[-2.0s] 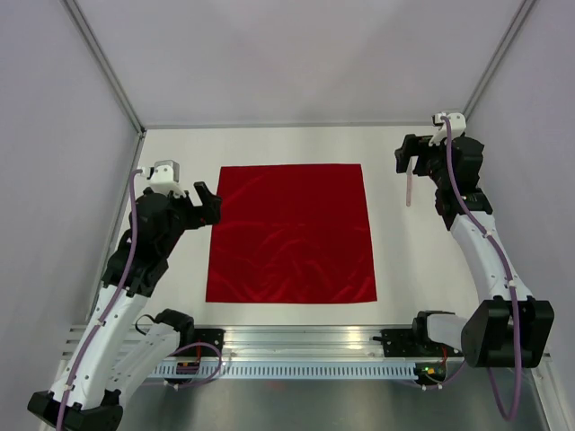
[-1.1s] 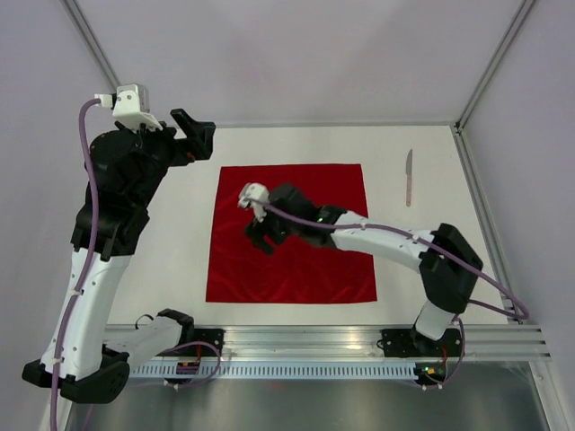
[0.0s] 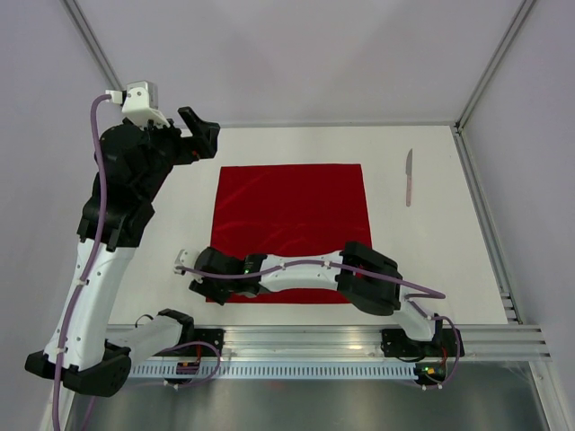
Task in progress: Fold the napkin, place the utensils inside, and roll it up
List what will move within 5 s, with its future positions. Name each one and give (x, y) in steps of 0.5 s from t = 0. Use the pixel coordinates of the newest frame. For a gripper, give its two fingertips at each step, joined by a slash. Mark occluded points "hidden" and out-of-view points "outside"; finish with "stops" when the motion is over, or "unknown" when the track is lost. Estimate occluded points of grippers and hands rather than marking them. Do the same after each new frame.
red cloth napkin: (291, 233) (291, 233) (291, 233) (285, 237) (275, 245) (284, 236) (291, 229) (296, 227) stops
robot's right gripper: (210, 296)/(214, 285) (204, 304)/(208, 294) (204, 300)/(206, 294) (197, 293)/(197, 293) (186, 278)/(186, 278) (218, 220)/(218, 220) (263, 185)/(263, 185) (290, 173)/(290, 173) (309, 168)/(309, 168) (321, 174)/(321, 174) (327, 174)/(327, 174)

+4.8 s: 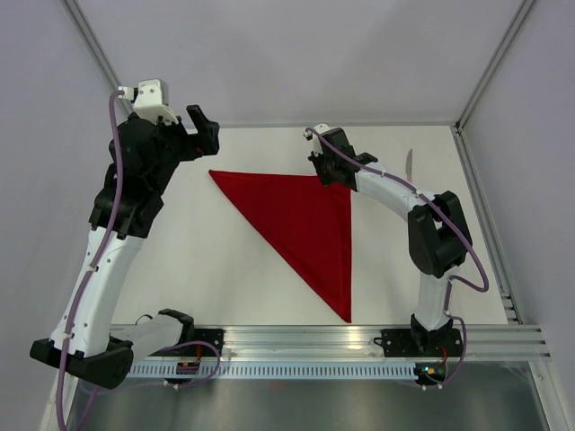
robot's left gripper: (180, 128)/(216, 124) (183, 127)/(219, 124) (185, 127)/(220, 124) (186, 128)/(221, 125) (189, 129)/(224, 126) (191, 133)/(226, 130) (198, 141)/(231, 138) (225, 174)/(250, 168) (222, 170)/(246, 163) stops
robot's right gripper: (324, 174)/(324, 174) (334, 171)/(334, 171) (337, 171)/(337, 171) (338, 169)/(338, 169) (340, 170)/(340, 170) (344, 172)/(346, 171) (342, 168)/(356, 163) (404, 169)/(414, 169) (410, 183)/(420, 183) stops

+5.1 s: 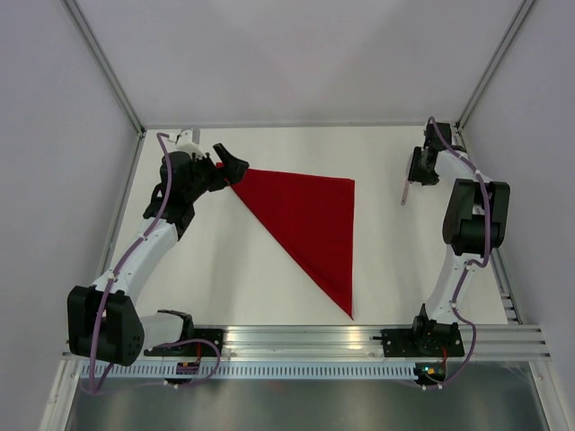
pink-handled knife: (407, 178) (407, 178) (407, 178) (404, 178) (374, 181) (307, 191) (280, 216) (277, 224) (277, 229) stops
robot's left gripper: (223, 170)/(246, 163) (223, 171)/(246, 164) (223, 170)/(246, 164) (223, 170)/(246, 163) (214, 152)/(238, 144) (206, 151)/(231, 141) (200, 150)/(226, 140) stops
robot's right gripper: (413, 181)/(423, 183) (408, 182)/(419, 184) (407, 185)/(416, 187) (412, 186)/(412, 186) (382, 179)/(382, 179) (313, 198)/(313, 198) (286, 222)/(286, 222) (284, 231)/(284, 231) (285, 236)/(285, 236) stops

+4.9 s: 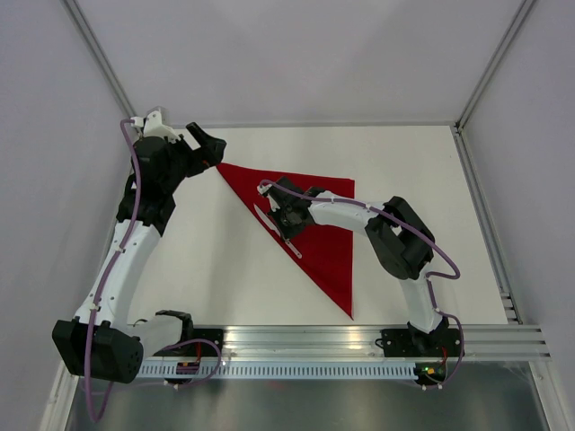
robot's left gripper: (197, 152)/(223, 141) (197, 151)/(222, 140) (196, 149)/(221, 139) (230, 162)/(256, 165) (296, 248)/(313, 277) (329, 285)/(335, 316) (348, 299)/(350, 319) (354, 312)/(355, 330) (354, 311)/(355, 325) (354, 313)/(355, 322) (356, 317)/(356, 317)
robot's right gripper: (285, 238)/(285, 238) (284, 239)/(284, 238) (278, 237)/(284, 233) (305, 188)/(314, 185) (409, 161)/(419, 163) (411, 166)/(419, 169) stops

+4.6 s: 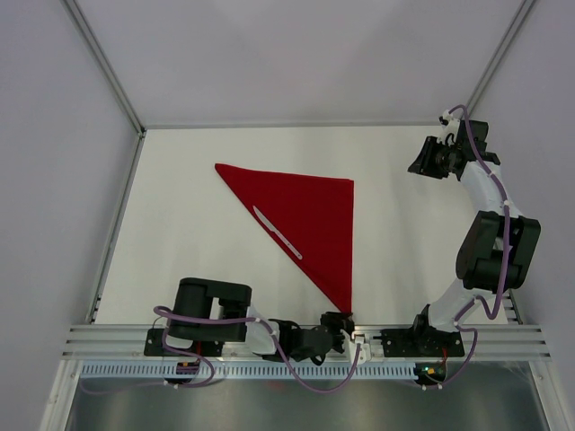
red cloth napkin: (304, 223) (302, 220) (300, 217) (297, 211) (294, 206) (291, 204) stops
robot's left gripper: (354, 314)/(355, 321) (356, 316)/(356, 316) (356, 292)/(356, 292) (328, 246)/(328, 246) (284, 206)/(284, 206) (273, 196)/(273, 196) (267, 194)/(267, 194) (262, 195)/(262, 195) (258, 199)/(258, 199) (250, 195)/(260, 192) (206, 163)/(215, 156)
robot's right gripper: (410, 169)/(417, 170) (410, 170)/(416, 172) (409, 171)/(415, 172) (409, 171)/(415, 173) (403, 169)/(410, 170) (396, 170)/(403, 171) (395, 172)/(401, 173) stops

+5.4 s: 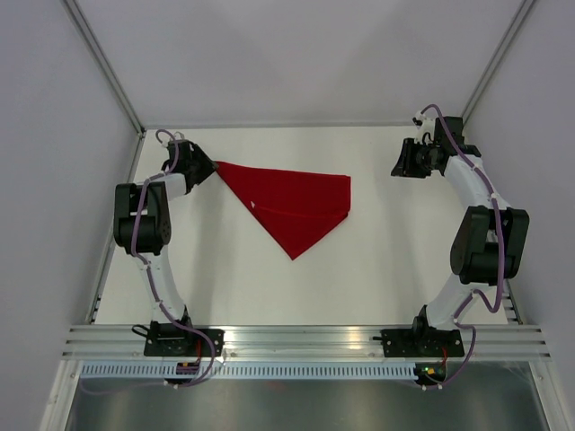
red cloth napkin: (290, 202) (290, 202) (290, 202) (293, 204) (295, 204) (299, 207) (306, 211) (313, 215) (313, 215) (315, 217) (317, 218)
robot's left gripper: (210, 172)/(217, 165) (214, 170)/(219, 164) (215, 170)/(218, 166) (219, 168)/(219, 168) (226, 154)/(226, 154) (261, 166)/(261, 166) (285, 210)/(285, 210) (292, 225)/(292, 225) (293, 226)/(293, 226) (297, 227)/(297, 227) (302, 229)/(303, 232)
robot's right gripper: (393, 173)/(399, 173) (392, 175)/(398, 175) (392, 175)/(398, 175) (391, 175)/(397, 175) (391, 175)/(397, 176) (390, 180)/(397, 180) (386, 181)/(392, 181) (384, 185)/(390, 185) stops

